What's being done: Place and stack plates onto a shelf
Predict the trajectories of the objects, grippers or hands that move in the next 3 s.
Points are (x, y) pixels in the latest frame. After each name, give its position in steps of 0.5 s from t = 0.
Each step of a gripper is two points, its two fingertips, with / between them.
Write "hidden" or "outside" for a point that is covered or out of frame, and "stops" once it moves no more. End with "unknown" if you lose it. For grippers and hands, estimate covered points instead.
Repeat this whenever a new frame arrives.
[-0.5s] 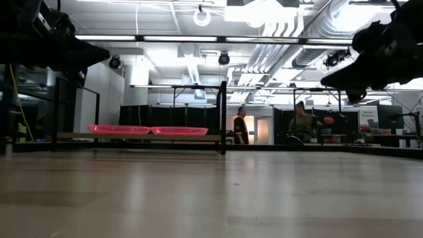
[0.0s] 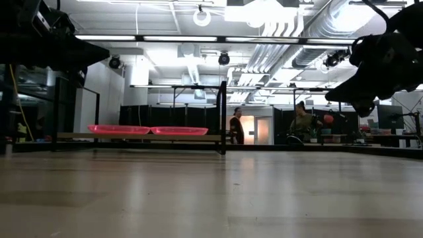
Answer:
robot's left gripper: (106, 43)/(106, 43) (105, 42)/(105, 42) (100, 37)/(100, 37) stops
robot's right gripper: (326, 99)/(326, 99) (326, 77)/(326, 77) (329, 62)/(329, 62) stops

